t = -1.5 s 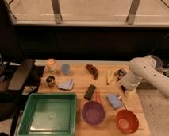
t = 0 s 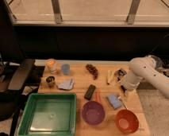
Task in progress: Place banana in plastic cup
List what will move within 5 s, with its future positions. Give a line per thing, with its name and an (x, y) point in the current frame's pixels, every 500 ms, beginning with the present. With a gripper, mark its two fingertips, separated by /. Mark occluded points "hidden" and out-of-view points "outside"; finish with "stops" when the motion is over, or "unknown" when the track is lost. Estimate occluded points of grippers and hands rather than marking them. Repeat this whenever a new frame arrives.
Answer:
yellow banana: (109, 77) (109, 77) (109, 77) (109, 77) (109, 77) (109, 77) (109, 77) (109, 77) (109, 77) (108, 76) (106, 71)
robot's right gripper: (126, 101)/(115, 87) (126, 101)/(115, 87) (119, 88)/(107, 76) (114, 81)/(101, 72) (112, 79)/(99, 70) (111, 78)/(100, 69) (113, 79)/(102, 71) (114, 79)/(103, 71) (113, 80)/(103, 72) (109, 80)/(106, 77) (107, 74)/(106, 73)

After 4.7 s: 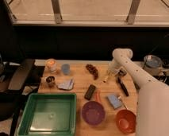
yellow banana: (107, 75) (105, 68) (98, 65) (92, 62) (84, 62) (72, 61) (67, 62) (62, 63) (61, 64) (64, 66) (64, 67)
robot's right gripper: (108, 78)/(107, 77) (105, 70)/(104, 70) (93, 65)/(92, 64) (93, 65)/(92, 65) (83, 64)/(82, 64) (71, 63)/(70, 63) (67, 64)/(66, 64) (65, 64)/(64, 64) (61, 65)/(60, 65) (65, 67)/(63, 68) (68, 69)/(58, 69)

